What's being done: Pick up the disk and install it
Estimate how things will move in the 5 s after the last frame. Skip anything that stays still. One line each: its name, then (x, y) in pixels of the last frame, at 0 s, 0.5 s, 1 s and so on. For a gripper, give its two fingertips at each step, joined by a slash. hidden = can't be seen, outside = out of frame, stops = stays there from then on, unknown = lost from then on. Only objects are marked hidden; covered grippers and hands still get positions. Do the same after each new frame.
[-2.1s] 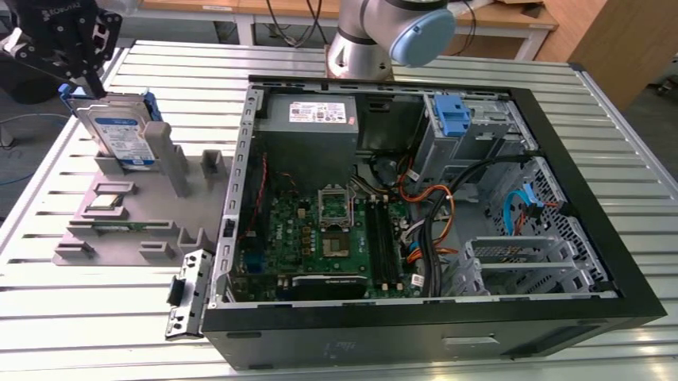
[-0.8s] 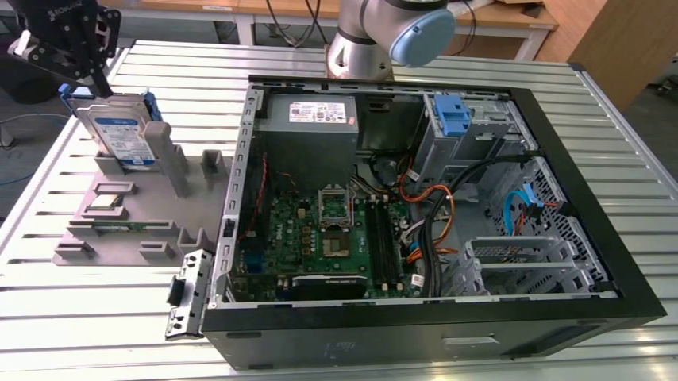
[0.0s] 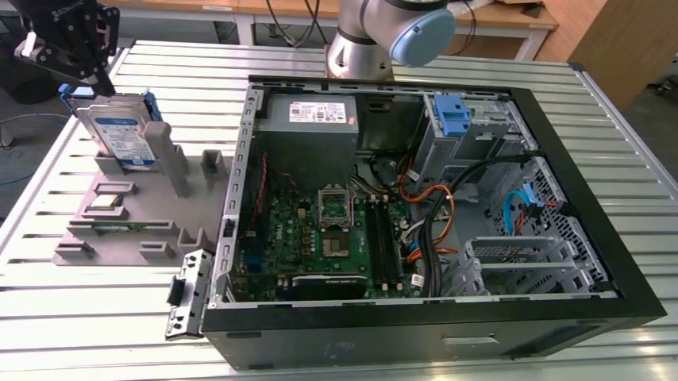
gripper: (107, 98)/(107, 98) (108, 98)/(108, 98) (108, 98)/(108, 98) (108, 98)/(108, 99) (108, 98)/(108, 98) (110, 96)/(110, 96) (110, 96)/(110, 96) (110, 96)/(109, 96) (111, 94)/(108, 98) (114, 89)/(105, 102) (116, 84)/(101, 106)

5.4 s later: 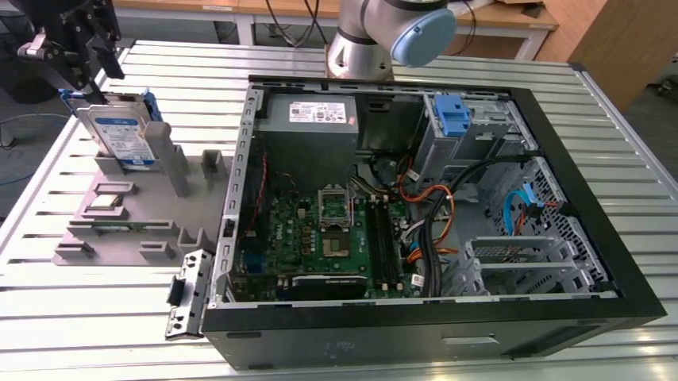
gripper: (117, 83)/(100, 107) (119, 86)/(102, 110) (119, 86)/(102, 110) (119, 88)/(103, 112) (120, 88)/(103, 112) (120, 88)/(103, 112) (120, 89)/(103, 113) (121, 90)/(104, 114) stops

